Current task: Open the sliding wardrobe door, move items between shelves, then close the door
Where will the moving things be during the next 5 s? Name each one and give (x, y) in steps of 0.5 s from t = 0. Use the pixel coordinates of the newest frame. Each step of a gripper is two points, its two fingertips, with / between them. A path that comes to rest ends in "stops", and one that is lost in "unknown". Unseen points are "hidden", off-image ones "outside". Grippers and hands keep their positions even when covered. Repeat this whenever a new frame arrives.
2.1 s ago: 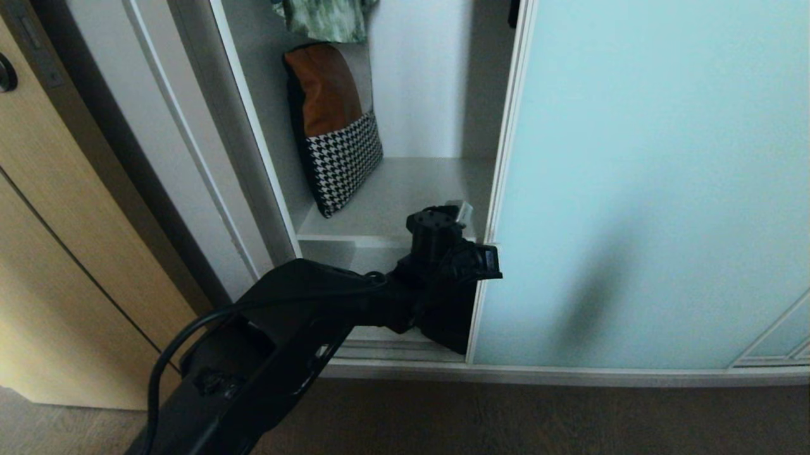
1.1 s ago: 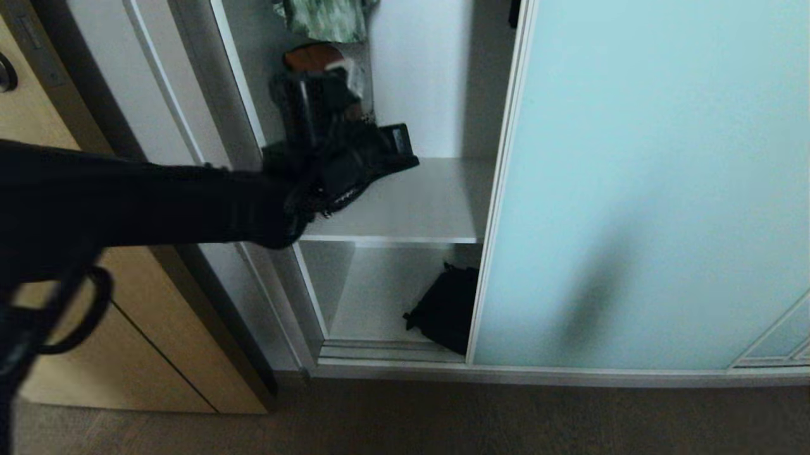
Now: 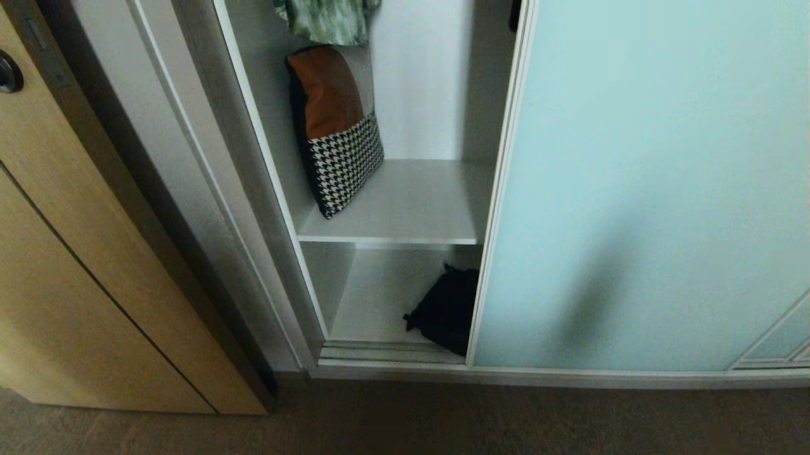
robot's right gripper: outside outside outside outside outside outside outside (750, 176)/(751, 176) (575, 150)/(576, 150) (520, 165)/(521, 165) (513, 166)/(514, 167)

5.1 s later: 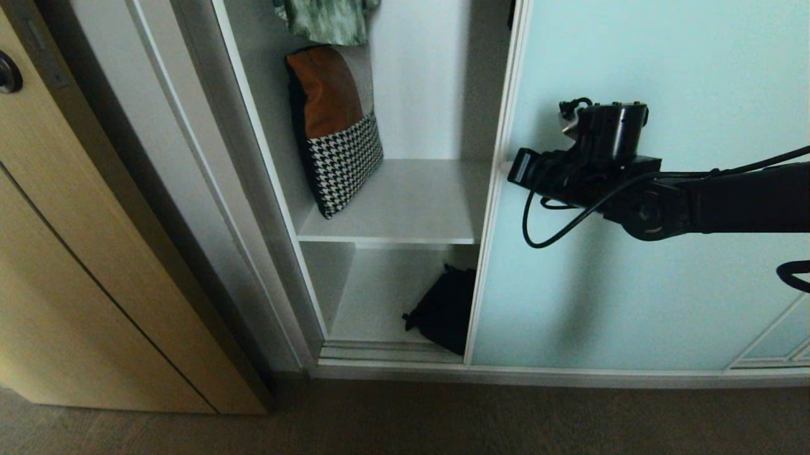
light blue sliding wardrobe door: (647, 185) (642, 184) (637, 183) (632, 183) (627, 182) stops
robot's right gripper: (512, 165)/(513, 166) (520, 159)/(521, 160) (493, 161)/(494, 161) (451, 168)/(452, 168) (445, 173)/(446, 173) (483, 162)/(484, 162) (491, 163)/(492, 163) (481, 170)/(482, 171) (477, 179)/(478, 179) (484, 177)/(485, 177) (475, 178)/(476, 178)

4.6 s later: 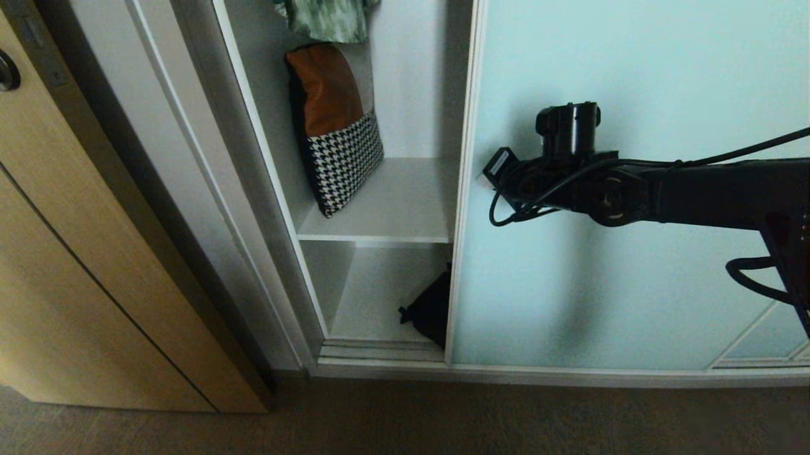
robot's right gripper: (484, 176)/(485, 177) (472, 179)/(473, 179) (452, 190)/(453, 190) (433, 198)/(434, 199) (479, 169)/(480, 169) (699, 187)/(700, 188) outside outside outside outside outside

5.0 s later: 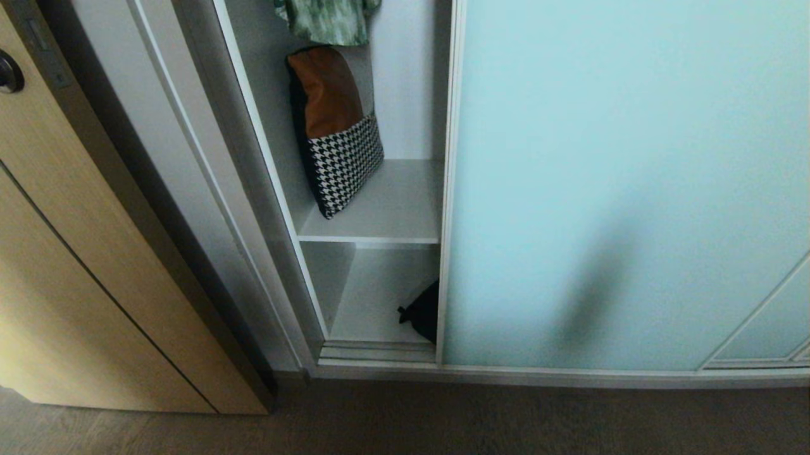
light blue sliding wardrobe door: (615, 181) (615, 181) (615, 181) (620, 189) (621, 192) stops
robot's left gripper: outside outside outside outside outside outside outside (248, 48)/(248, 47) (409, 89)/(410, 88) (469, 120)/(470, 120) (485, 140)/(486, 140)

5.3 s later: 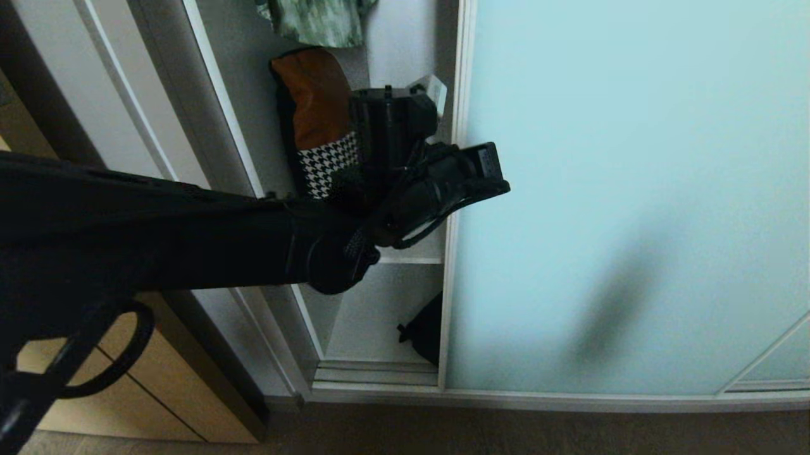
light blue sliding wardrobe door: (624, 196) (624, 196) (626, 196) (622, 195) (603, 191) (579, 186) (542, 180) (510, 174) (482, 171) (467, 171) (470, 171)
robot's left gripper: (484, 158)/(485, 158) (480, 167)/(481, 166) (487, 177)/(488, 177) (470, 179)/(471, 179) (422, 169)/(423, 169) (372, 164)/(373, 164) (329, 153)/(330, 153) (302, 145)/(303, 144) (266, 128)/(267, 128) (165, 150)/(167, 150) outside

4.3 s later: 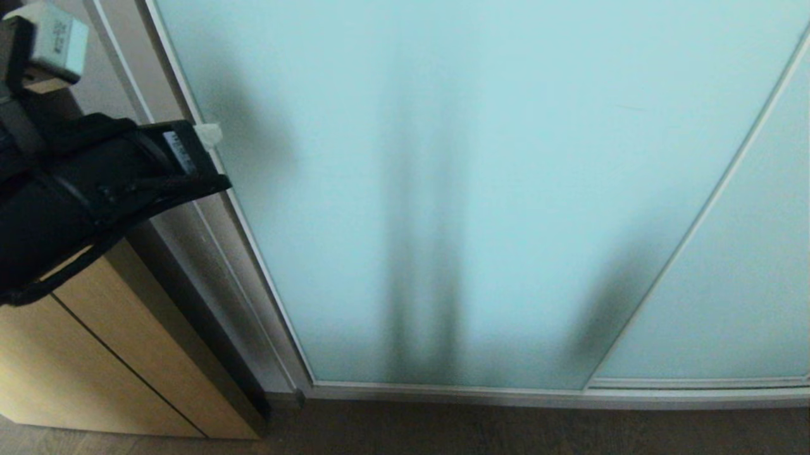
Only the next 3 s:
robot's left gripper: (211, 134)/(212, 133) (39, 254)/(40, 254) outside outside stops

